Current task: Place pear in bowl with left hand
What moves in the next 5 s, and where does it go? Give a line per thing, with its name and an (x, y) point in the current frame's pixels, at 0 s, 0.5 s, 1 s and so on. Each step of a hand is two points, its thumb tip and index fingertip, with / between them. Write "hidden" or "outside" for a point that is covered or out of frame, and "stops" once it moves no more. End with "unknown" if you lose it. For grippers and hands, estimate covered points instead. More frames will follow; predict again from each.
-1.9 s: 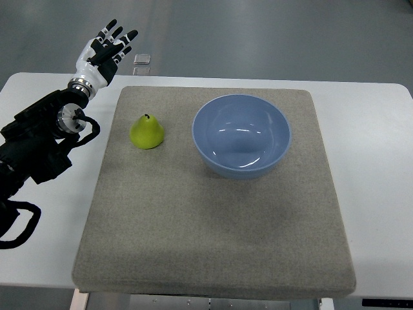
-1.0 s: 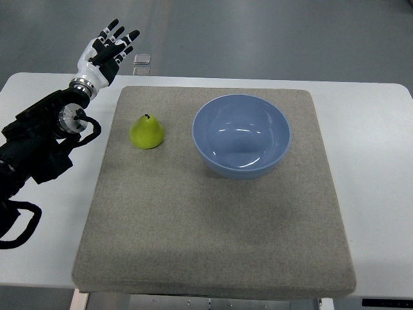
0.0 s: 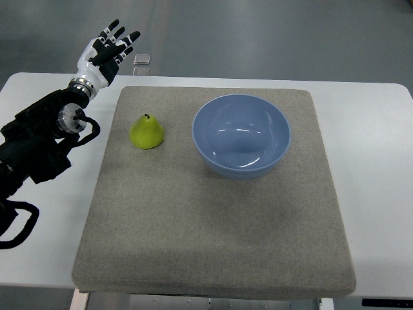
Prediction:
green pear: (147, 132) (147, 132) (147, 132) (147, 132) (147, 132) (147, 132) (147, 132) (148, 135) (149, 135) (154, 123) (169, 91)
black and white robot hand: (139, 33)/(118, 21) (148, 46)/(138, 13) (149, 71)/(155, 22) (139, 103)/(168, 56) (134, 127)/(174, 90) (136, 139)/(176, 107) (133, 146)/(173, 116) (134, 155)/(173, 126) (138, 153)/(169, 130) (145, 141)/(174, 119) (160, 112)/(189, 86)

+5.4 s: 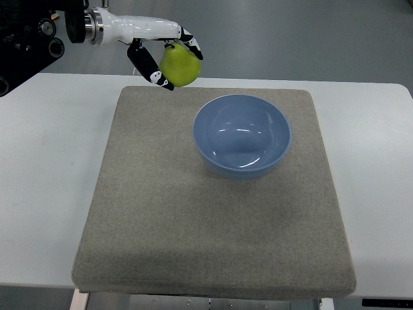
green pear: (180, 65) (220, 102) (236, 124) (234, 132) (235, 137) (241, 139) (246, 141) stops
black and white robot hand: (172, 89)/(202, 59) (208, 125)/(245, 97) (225, 145)/(259, 119) (224, 153)/(255, 127) (221, 149)/(251, 120) (217, 129)/(247, 92) (213, 110)/(242, 63) (193, 78)/(206, 30) (164, 47)/(154, 10) (139, 31)/(117, 9) (124, 29)/(103, 17)

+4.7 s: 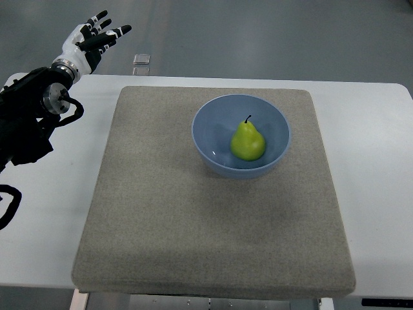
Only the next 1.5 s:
black and white robot hand: (130, 28)/(106, 12) (120, 30)/(101, 19) stops

